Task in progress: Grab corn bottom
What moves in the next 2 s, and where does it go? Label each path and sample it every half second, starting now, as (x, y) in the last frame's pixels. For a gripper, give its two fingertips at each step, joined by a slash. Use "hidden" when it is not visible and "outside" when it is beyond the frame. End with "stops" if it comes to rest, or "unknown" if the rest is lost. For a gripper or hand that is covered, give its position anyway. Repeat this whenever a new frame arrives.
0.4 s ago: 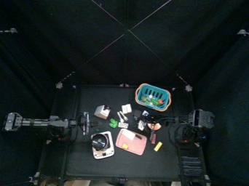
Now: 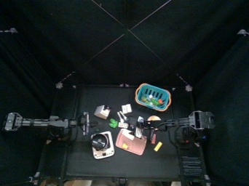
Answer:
robot's right gripper: (129, 133)/(131, 125) (126, 148)/(127, 140) (124, 151)/(125, 142) stops

